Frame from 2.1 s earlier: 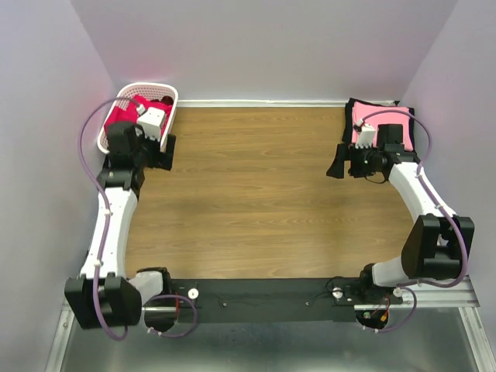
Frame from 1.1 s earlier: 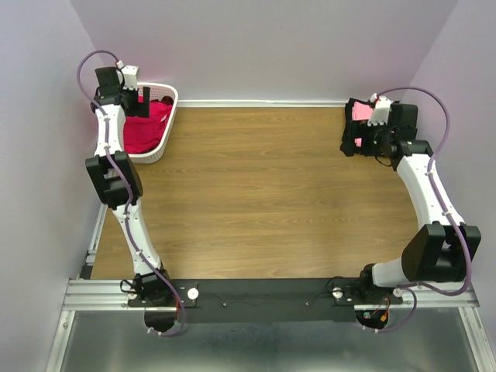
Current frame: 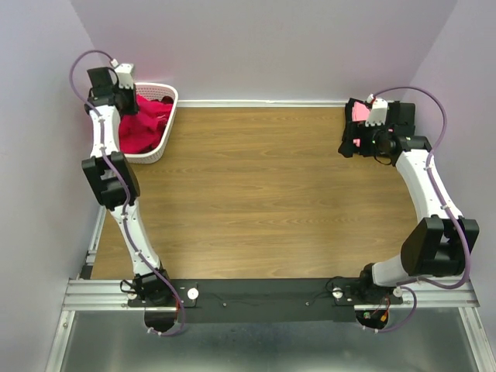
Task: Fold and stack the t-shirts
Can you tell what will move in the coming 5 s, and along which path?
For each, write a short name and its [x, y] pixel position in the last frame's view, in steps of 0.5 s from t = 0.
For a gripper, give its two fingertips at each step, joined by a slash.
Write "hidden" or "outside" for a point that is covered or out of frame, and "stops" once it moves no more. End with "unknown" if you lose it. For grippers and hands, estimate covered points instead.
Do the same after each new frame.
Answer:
bright red t-shirt: [137, 124] [173, 102] [236, 86] [268, 158] [280, 183] [280, 183] [276, 182] [261, 180] [251, 178] [251, 178] [253, 197]
robot's left gripper: [137, 107]/[137, 107] [129, 30]/[129, 30] [192, 23]/[202, 33] [170, 125]/[187, 138] [221, 191]/[227, 208] [236, 197]/[237, 214] [233, 190]/[233, 190] [184, 156]/[184, 156] [186, 170]/[186, 170] [186, 170]/[186, 170] [177, 180]/[177, 180]
robot's right gripper: [340, 150]/[363, 147] [339, 150]/[361, 147] [338, 149]/[360, 146] [334, 159]/[355, 155] [332, 191]/[345, 189] [326, 212]/[339, 210] [331, 213]/[331, 213] [338, 212]/[338, 212] [314, 206]/[319, 203] [295, 222]/[301, 215] [324, 229]/[324, 229]

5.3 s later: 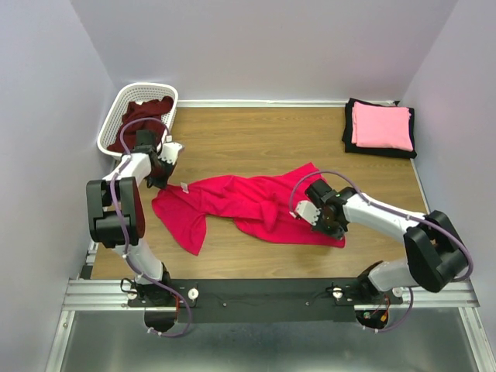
bright red t-shirt: [254, 208] [254, 210] [254, 210] [263, 211] [260, 203] [248, 197] stops
robot's left gripper: [165, 187]/[165, 187] [215, 159]/[222, 173] [242, 202]/[244, 219] [246, 212]/[246, 214] [218, 169]/[218, 169] [210, 162]/[210, 162] [205, 168]/[205, 168] stops
robot's right gripper: [337, 236]/[337, 236] [327, 212]/[338, 197] [325, 231]/[334, 221] [337, 237]/[345, 227] [353, 245]/[359, 235] [348, 236]/[353, 227] [334, 215]/[338, 208] [323, 249]/[325, 241] [319, 252]/[322, 244] [324, 251]/[326, 245] [328, 236]/[328, 236]

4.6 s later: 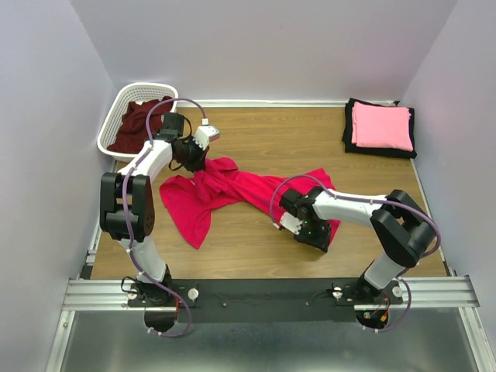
bright red t-shirt: [246, 198] [246, 199] [252, 204] [252, 204] [252, 204] [252, 204] [252, 203] [250, 201] [263, 195] stops
robot's left gripper: [204, 168]/[204, 168] [204, 169]/[204, 169] [199, 208]/[198, 222] [220, 192]/[222, 205] [238, 208]/[239, 211] [232, 197]/[237, 206] [233, 199]/[237, 206] [230, 195]/[230, 195] [225, 175]/[225, 175] [210, 183]/[210, 185] [201, 192]/[206, 204]
robot's right gripper: [325, 250]/[326, 245] [334, 229]/[334, 229] [348, 226]/[348, 226] [347, 223]/[347, 223] [346, 226]/[346, 226] [347, 226]/[347, 226] [348, 228]/[348, 228] [348, 228]/[348, 228] [348, 225]/[348, 225] [355, 218]/[355, 218] [355, 218]/[355, 218]

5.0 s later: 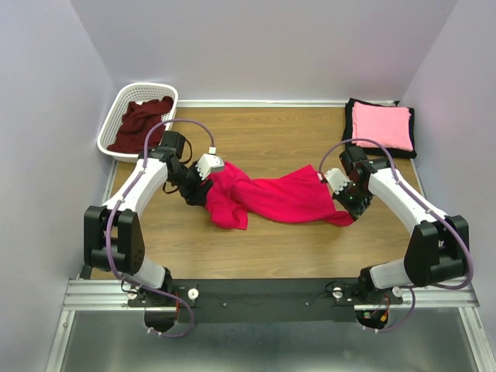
bright red t-shirt: [266, 197] [266, 195] [267, 197] [268, 198] [268, 198] [268, 198] [268, 198] [265, 196] [266, 145] [266, 113] [270, 111]
robot's left gripper: [201, 192]/[206, 204] [216, 186]/[216, 186] [202, 181]/[202, 188] [185, 181]/[187, 196] [180, 205]/[186, 221] [185, 206]/[189, 214] [187, 202]/[190, 209] [184, 186]/[184, 186] [150, 79]/[150, 79] [141, 47]/[141, 47] [103, 34]/[103, 34]
robot's right gripper: [355, 218]/[355, 218] [356, 218]/[356, 218] [361, 216]/[361, 216] [357, 216]/[357, 216] [355, 216]/[355, 216] [355, 216]/[355, 216] [354, 216]/[354, 216] [352, 204]/[352, 204] [385, 104]/[385, 104] [411, 57]/[411, 57] [457, 34]/[457, 34]

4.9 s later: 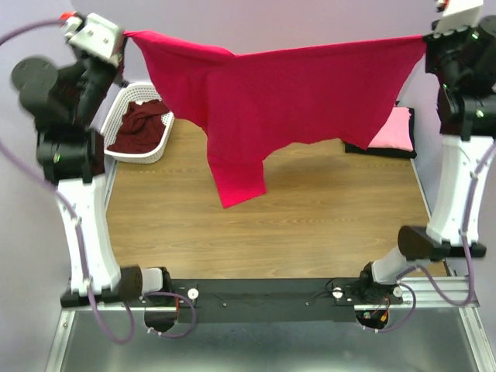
bright red t-shirt: [272, 98] [264, 165] [285, 230] [276, 240] [272, 225] [272, 215] [274, 216] [281, 227] [284, 231] [285, 233] [285, 235]
robot's left gripper: [121, 30]/[121, 30] outside [116, 138]/[116, 138] [169, 166]/[169, 166] [179, 141]/[179, 141] [181, 140]/[181, 140] [200, 164]/[200, 164] [207, 202]/[207, 202] [207, 196]/[207, 196] [218, 210]/[219, 214] [191, 190]/[200, 207]
robot's right gripper: [439, 37]/[439, 37] outside [432, 107]/[432, 107] [363, 158]/[363, 158] [351, 139]/[351, 139] [348, 134]/[348, 134] [355, 134]/[355, 134] [363, 146]/[363, 146] [364, 145]/[364, 145] [366, 156]/[366, 155] [365, 168]/[375, 154]

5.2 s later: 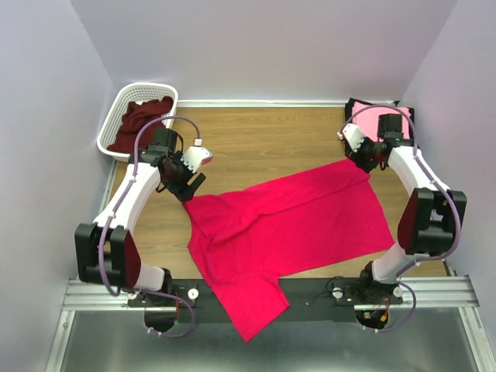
bright red t-shirt: [284, 235] [284, 235] [268, 225] [262, 221] stops
robot's left gripper: [178, 183]/[192, 198] [185, 195]/[189, 199] [177, 181]/[177, 181] [173, 158]/[181, 164] [214, 192]/[219, 198] [216, 196]/[222, 204] [217, 190]/[223, 197] [216, 190]/[222, 197] [219, 194]/[219, 194] [243, 215]/[243, 215] [236, 202]/[239, 210]
robot's right gripper: [357, 167]/[362, 158] [342, 179]/[346, 175] [341, 180]/[349, 172] [345, 169]/[354, 161] [340, 177]/[347, 171] [340, 179]/[347, 173] [341, 181]/[346, 177] stops

